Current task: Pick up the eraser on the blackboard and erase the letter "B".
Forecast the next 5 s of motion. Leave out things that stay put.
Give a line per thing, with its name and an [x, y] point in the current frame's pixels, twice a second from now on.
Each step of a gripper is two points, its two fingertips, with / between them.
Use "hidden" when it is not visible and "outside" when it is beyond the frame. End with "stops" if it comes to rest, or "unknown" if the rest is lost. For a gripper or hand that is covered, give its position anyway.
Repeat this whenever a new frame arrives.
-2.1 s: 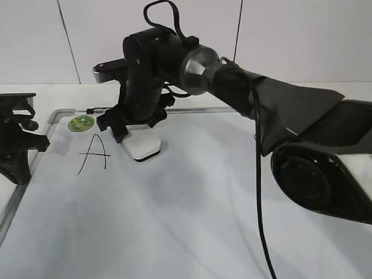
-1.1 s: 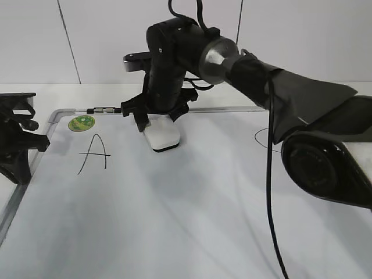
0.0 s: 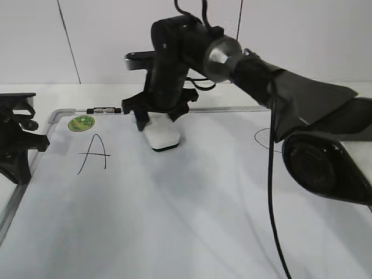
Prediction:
white eraser: [159, 131] [159, 122] [183, 104] [276, 105] [349, 141] [346, 151] [337, 157] [335, 159] stops
right gripper: [141, 130]/[173, 121] [140, 121]/[174, 113] [160, 103]/[197, 94] [249, 105]/[291, 92] [323, 139]/[368, 125] [322, 150]/[368, 141] [314, 158]/[358, 150] [312, 161]/[355, 153] stops

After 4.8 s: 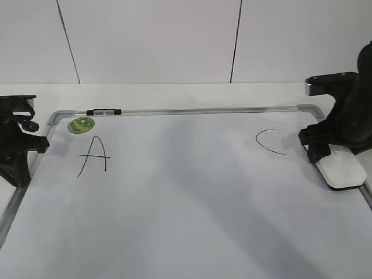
left gripper: [24, 187]/[17, 187] [24, 187]/[17, 187] [24, 188]/[17, 187] [24, 188]/[17, 188] [24, 188]/[17, 188] [24, 191]/[11, 191] outside outside outside outside outside
right gripper: [313, 163]/[355, 154] [314, 164]/[356, 156] [315, 165]/[356, 157] [317, 160]/[357, 154] [315, 129]/[355, 127] [309, 95]/[348, 96] outside outside outside outside outside

